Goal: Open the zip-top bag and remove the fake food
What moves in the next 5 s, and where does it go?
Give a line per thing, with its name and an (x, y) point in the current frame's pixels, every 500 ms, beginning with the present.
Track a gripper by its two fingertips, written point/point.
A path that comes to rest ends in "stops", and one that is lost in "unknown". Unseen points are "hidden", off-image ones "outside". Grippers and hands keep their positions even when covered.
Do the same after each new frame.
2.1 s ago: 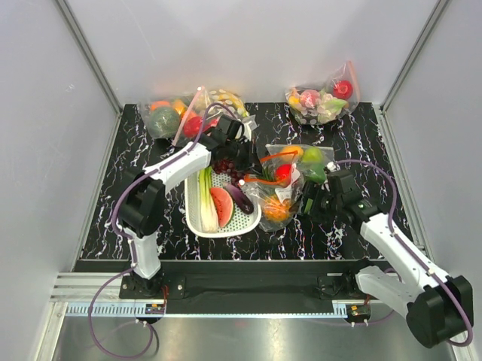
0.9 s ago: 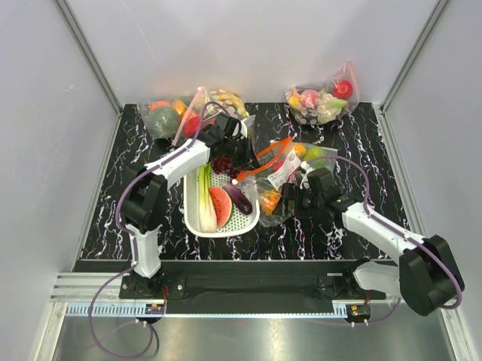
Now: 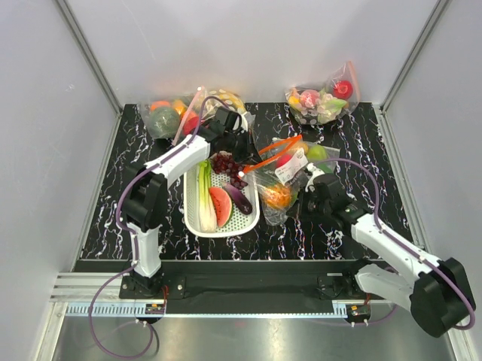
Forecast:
toy pineapple: (274, 187) (277, 176) (273, 167) (263, 171) (262, 165) (260, 143) (244, 140) (217, 159) (212, 171) (221, 176) (221, 177)
round red toy fruit: (287, 162) (296, 158) (296, 156) (288, 167) (285, 180) (279, 187) stops
robot's left gripper: (262, 163)/(262, 163) (270, 146)/(271, 146) (269, 143)/(269, 143) (258, 151)/(258, 151) (252, 146)/(252, 146) (256, 125)/(256, 125) (235, 111)/(235, 111) (210, 146)/(210, 146) (201, 154)/(214, 154) (201, 134)/(222, 134) (254, 144)/(269, 149)
robot's right gripper: (287, 213)/(287, 213) (291, 218)/(291, 218) (293, 221)/(293, 221) (293, 218)/(293, 218) stops

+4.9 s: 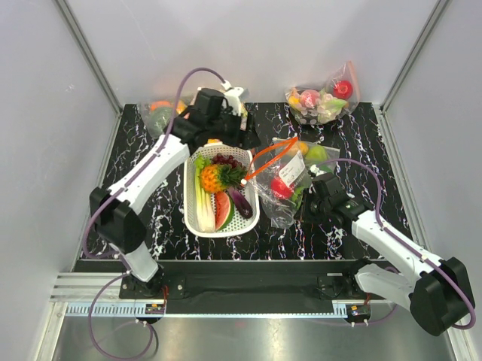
clear zip-top bag with orange zipper: (278, 182) (278, 182) (280, 186) (281, 186) (279, 186) (281, 190) (281, 190) (283, 192) (284, 193) (279, 188) (279, 187)
round red toy fruit: (282, 187) (282, 187) (283, 189) (283, 190) (283, 190) (285, 191) (285, 191) (287, 191) (288, 189) (273, 175) (269, 171)
robot's left gripper: (243, 138)/(260, 143) (263, 151)/(272, 154) (281, 176)/(287, 179) (268, 177)/(275, 180) (268, 168)/(276, 170) (278, 184)/(287, 188) (272, 183)/(288, 190) (272, 182)/(292, 191) (277, 192)/(294, 201) (267, 179)/(284, 184) (261, 172)/(277, 176)

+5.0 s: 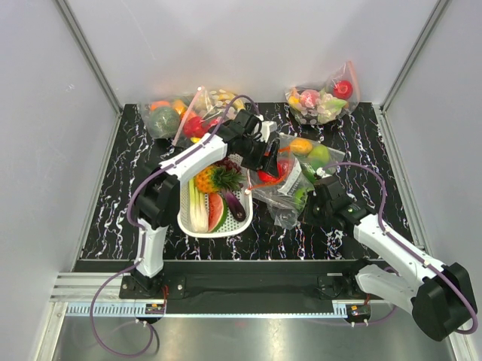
round red toy fruit: (270, 171) (261, 161) (226, 177) (208, 207) (209, 206) stops
robot's left gripper: (261, 171)/(277, 175) (253, 161)/(268, 165) (214, 179)/(232, 183) (197, 207)/(216, 211) (194, 206)/(217, 211) (208, 171)/(229, 175) (248, 165)/(260, 168) (265, 176)/(276, 179) (274, 191)/(284, 194) (280, 197)/(289, 201) (280, 202)/(292, 206)

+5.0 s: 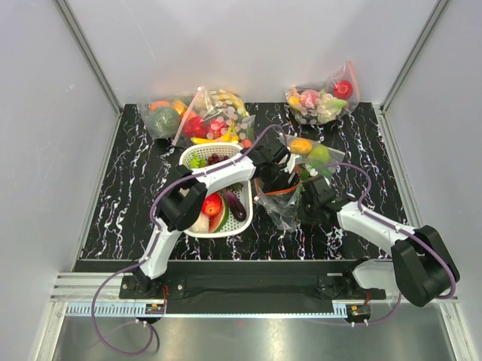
round dark purple toy fruit: (282, 199) (286, 197) (279, 187) (269, 181) (264, 178) (241, 168) (212, 160) (210, 155) (228, 156) (233, 157) hidden
robot's left gripper: (280, 202)/(293, 207) (281, 209)/(293, 215) (275, 198)/(288, 203) (269, 194)/(282, 197) (262, 177)/(275, 181) (228, 161)/(243, 165) (195, 163)/(211, 162) (200, 157)/(216, 156) (218, 154)/(238, 155) (215, 151)/(236, 153) (252, 153)/(266, 159)

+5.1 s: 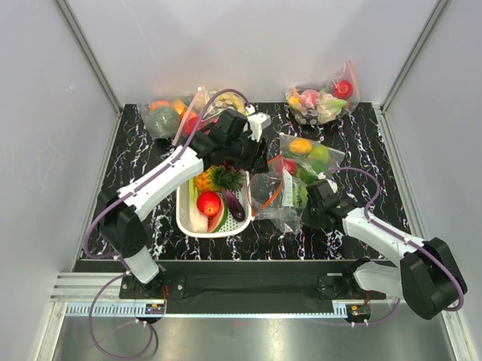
clear zip-top bag with orange zipper: (278, 194) (279, 195) (281, 196) (282, 198) (282, 199) (287, 201) (289, 203) (290, 206) (291, 207) (291, 210) (288, 210)
small green striped toy melon: (298, 196) (300, 197) (303, 198) (305, 198) (305, 199) (300, 205) (299, 209) (296, 212) (293, 213) (291, 214) (276, 208)
robot's left gripper: (257, 164)/(268, 169) (261, 180)/(270, 184) (268, 186)/(277, 191) (267, 191)/(276, 195) (269, 191)/(277, 195) (273, 190)/(281, 194) (281, 201)/(292, 207) (281, 207)/(296, 214) (285, 205)/(302, 212) (287, 211)/(302, 218) (270, 206)/(285, 213)
robot's right gripper: (302, 222)/(302, 222) (303, 221)/(303, 221) (304, 217)/(314, 220) (316, 194)/(329, 201) (311, 190)/(321, 195) (315, 201)/(315, 201) (314, 204)/(314, 204) (311, 205)/(311, 205) (306, 209)/(306, 209) (305, 211)/(305, 211) (313, 210)/(313, 210)

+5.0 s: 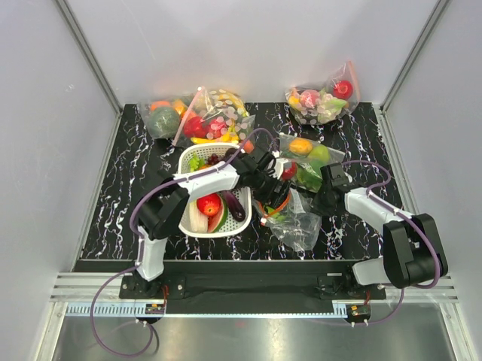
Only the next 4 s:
small green striped toy melon: (276, 209) (268, 195) (247, 168) (209, 143) (201, 153) (212, 156) stops
robot's left gripper: (271, 206)/(286, 213) (259, 187)/(275, 194) (242, 161)/(259, 165) (186, 145)/(207, 143) (191, 151)/(211, 149) (202, 154)/(225, 155) (199, 150)/(222, 151) (179, 145)/(206, 143) (162, 147)/(191, 144)
robot's right gripper: (312, 210)/(312, 210) (319, 207)/(319, 207) (321, 204)/(321, 204) (316, 182)/(338, 193) (318, 182)/(341, 193) (318, 183)/(341, 194) (318, 183)/(341, 193) (323, 168)/(348, 178) (328, 161)/(354, 169)

